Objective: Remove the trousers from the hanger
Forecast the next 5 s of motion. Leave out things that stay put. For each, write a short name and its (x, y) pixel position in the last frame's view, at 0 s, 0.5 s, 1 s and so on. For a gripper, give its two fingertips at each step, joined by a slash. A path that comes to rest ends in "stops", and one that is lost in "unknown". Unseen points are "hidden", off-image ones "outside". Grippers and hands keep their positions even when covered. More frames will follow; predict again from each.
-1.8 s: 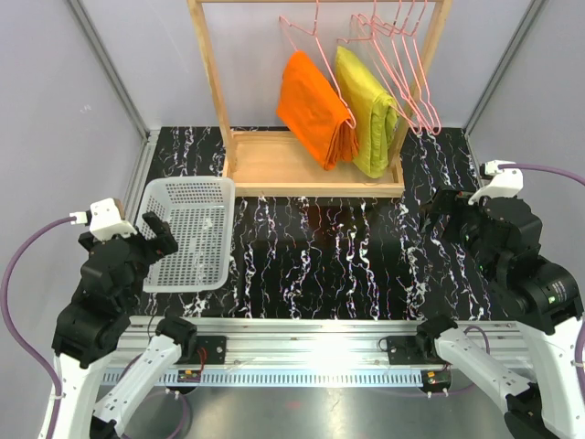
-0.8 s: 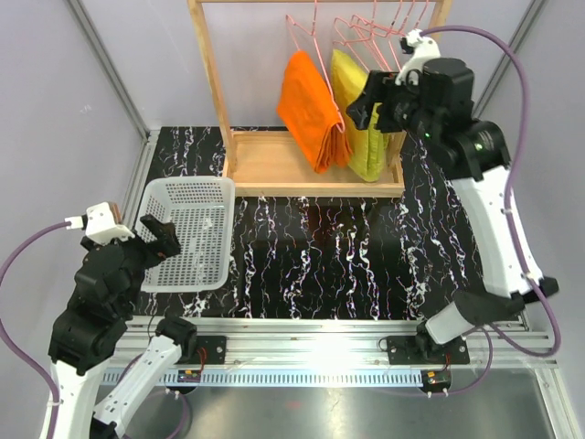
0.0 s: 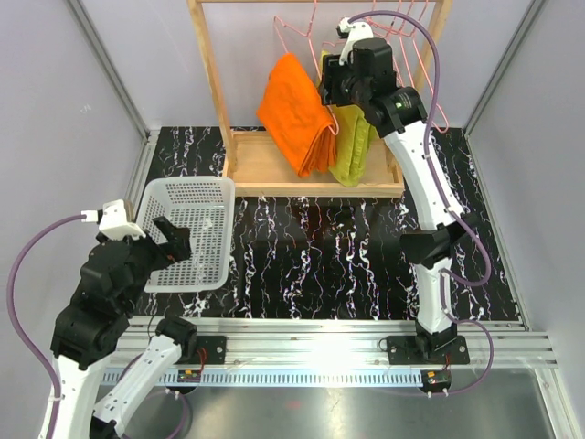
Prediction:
orange trousers: (296, 115) (312, 112) (297, 114) (315, 110) (327, 127) (338, 152) (342, 172) (342, 174) (335, 174) (329, 174) (325, 177)
pink wire hanger: (308, 66) (315, 64) (308, 66) (321, 61) (333, 75) (343, 96) (354, 110) (355, 115) (349, 117) (341, 125) (342, 145)
robot's left gripper: (151, 237)/(187, 228) (156, 237)/(192, 229) (157, 236)/(193, 230) (157, 241)/(194, 234) (161, 235)/(197, 231) (258, 191)/(292, 200) (306, 183)/(344, 207) (317, 193)/(352, 217) (314, 182)/(345, 198) (326, 186)/(328, 187) (315, 177)/(316, 177)
robot's right gripper: (318, 91)/(336, 88) (312, 81)/(319, 80) (308, 82)/(308, 82) (320, 69)/(320, 69) (333, 63)/(333, 63) (343, 102)/(343, 102) (348, 130)/(348, 130) (351, 125)/(351, 125) (342, 129)/(342, 129) (336, 135)/(336, 135) (344, 158)/(344, 158)

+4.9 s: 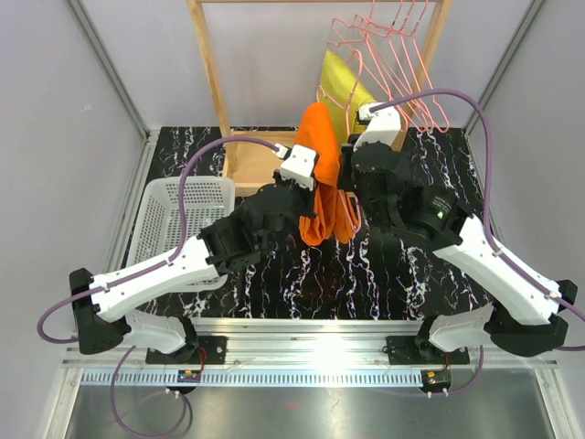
orange trousers: (324, 176) (328, 187) (289, 177) (238, 182) (232, 208) (263, 217) (204, 223) (188, 230) (191, 236) stops
pink wire hanger: (342, 145) (342, 149) (341, 155) (341, 157) (344, 144) (348, 118) (340, 110) (335, 111) (332, 113) (328, 112) (321, 99)
robot's left gripper: (315, 177)/(315, 178) (306, 166)/(307, 166) (257, 157)/(258, 157) (179, 131)/(180, 131) (231, 149)/(232, 149) (246, 171)/(247, 171) (158, 161)/(159, 161) (154, 197)/(155, 197) (167, 216)/(168, 216) (171, 251)/(183, 233) (146, 235)/(166, 205)
robot's right gripper: (342, 156)/(342, 156) (343, 158)/(343, 158) (349, 163)/(349, 163) (358, 169)/(358, 169) (361, 156)/(361, 156) (370, 131)/(370, 131) (360, 128)/(360, 128) (353, 125)/(353, 125) (352, 126)/(352, 126) (346, 127)/(346, 127) (343, 112)/(343, 112)

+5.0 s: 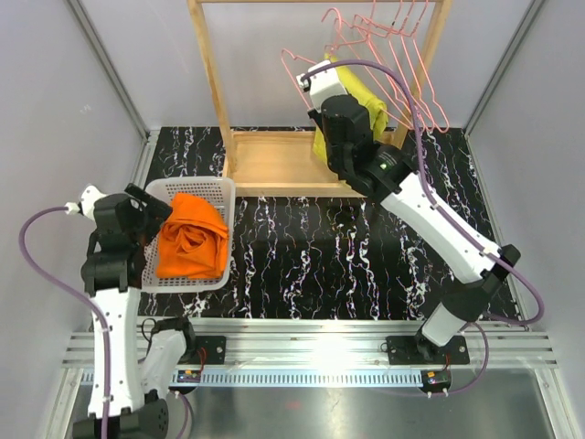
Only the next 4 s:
pink wire hanger: (320, 96) (311, 68) (313, 57) (313, 61) (307, 64) (309, 64) (315, 63) (311, 64) (306, 66)
robot's left gripper: (142, 233)/(163, 204) (144, 231)/(176, 214) (151, 231)/(185, 219) (156, 231)/(189, 220) (156, 232)/(190, 221) (131, 225)/(169, 212) (121, 231)/(162, 219) (118, 241)/(159, 231) (115, 241)/(157, 231)
robot's right gripper: (343, 109)/(343, 109) (333, 77)/(333, 77) (332, 59)/(332, 59) (325, 76)/(325, 76) (314, 97)/(339, 85) (323, 110)/(366, 95) (400, 173)/(444, 170) (436, 215)/(480, 216) (439, 219)/(482, 222)

